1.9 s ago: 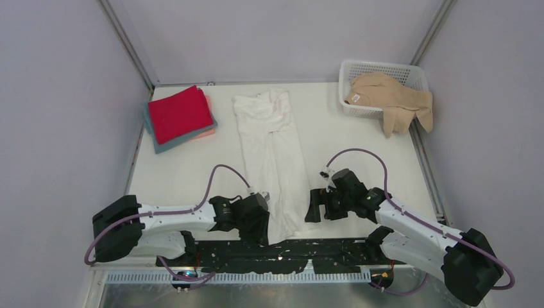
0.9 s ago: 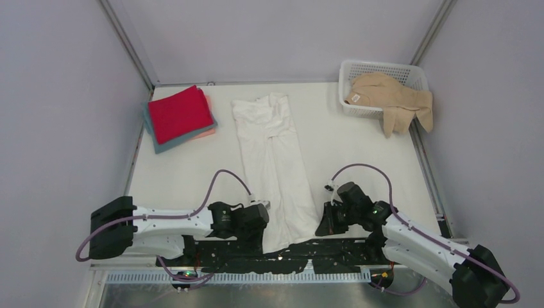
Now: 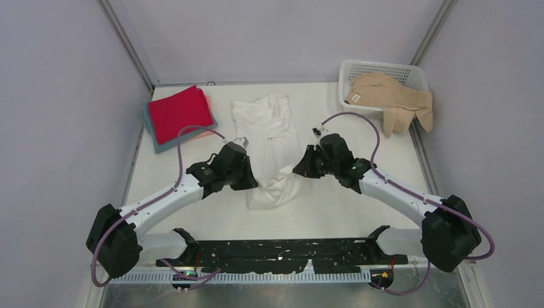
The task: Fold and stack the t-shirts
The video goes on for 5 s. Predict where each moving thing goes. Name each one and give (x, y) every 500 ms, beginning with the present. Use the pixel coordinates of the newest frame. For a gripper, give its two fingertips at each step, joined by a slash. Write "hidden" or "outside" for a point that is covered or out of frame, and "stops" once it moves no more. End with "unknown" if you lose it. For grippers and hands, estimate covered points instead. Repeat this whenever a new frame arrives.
white t-shirt: (269, 151) (269, 147) (269, 144) (269, 143) (268, 143) (268, 142) (267, 143) (266, 144) (265, 146) (267, 167) (267, 168)
robot's left gripper: (255, 185)/(256, 184) (245, 163)/(246, 163) (241, 156)/(242, 156) (234, 157)/(248, 153) (231, 172)/(253, 165) (240, 192)/(255, 186) (246, 187)/(252, 185) (250, 190)/(250, 189) (250, 191)/(250, 191) (247, 211)/(248, 211) (247, 207)/(247, 207)
robot's right gripper: (295, 171)/(295, 171) (290, 146)/(290, 146) (289, 139)/(289, 139) (284, 138)/(296, 141) (292, 146)/(311, 150) (296, 167)/(314, 172) (296, 171)/(315, 176) (297, 175)/(309, 179) (302, 180)/(303, 181) (308, 193)/(309, 193) (308, 184)/(308, 184)

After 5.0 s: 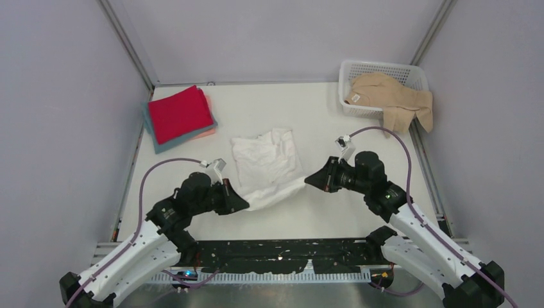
white t-shirt: (267, 168) (269, 159) (271, 154) (271, 145) (269, 143) (269, 142) (268, 142) (264, 154) (262, 165) stops
robot's left gripper: (247, 204)/(248, 204) (242, 168)/(243, 167) (239, 149)/(239, 149) (240, 133)/(240, 133) (237, 131)/(238, 130) (228, 129)/(243, 115) (238, 132)/(254, 119) (234, 133)/(251, 121) (222, 148)/(243, 138) (216, 171)/(237, 161) (229, 169)/(244, 161)
robot's right gripper: (306, 180)/(307, 180) (299, 143)/(299, 143) (291, 124)/(291, 124) (288, 109)/(288, 109) (282, 106)/(282, 106) (280, 101)/(296, 106) (269, 105)/(280, 113) (272, 116)/(284, 127) (276, 136)/(291, 144) (263, 128)/(279, 133) (264, 129)/(280, 134)

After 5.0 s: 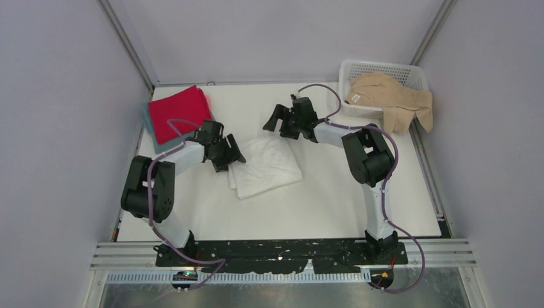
white t-shirt: (264, 166) (265, 166) (241, 145) (221, 122) (209, 95) (191, 99) (186, 105) (182, 110) stops
robot's left gripper: (232, 169)/(245, 161) (240, 162)/(241, 161) (223, 130)/(224, 130) (209, 97)/(210, 97) (198, 71)/(199, 71) (176, 84)/(177, 84) (163, 95)/(164, 94) (157, 109)/(160, 107) (143, 117)/(164, 104) (181, 140)/(204, 127) (206, 185)/(228, 177)
robot's right gripper: (264, 129)/(280, 134) (272, 132)/(289, 137) (303, 123)/(323, 126) (310, 122)/(330, 125) (312, 121)/(332, 125) (313, 125)/(334, 129) (313, 125)/(334, 129) (313, 124)/(334, 128) (317, 122)/(339, 127) (334, 131)/(356, 138) (338, 156)/(360, 162)

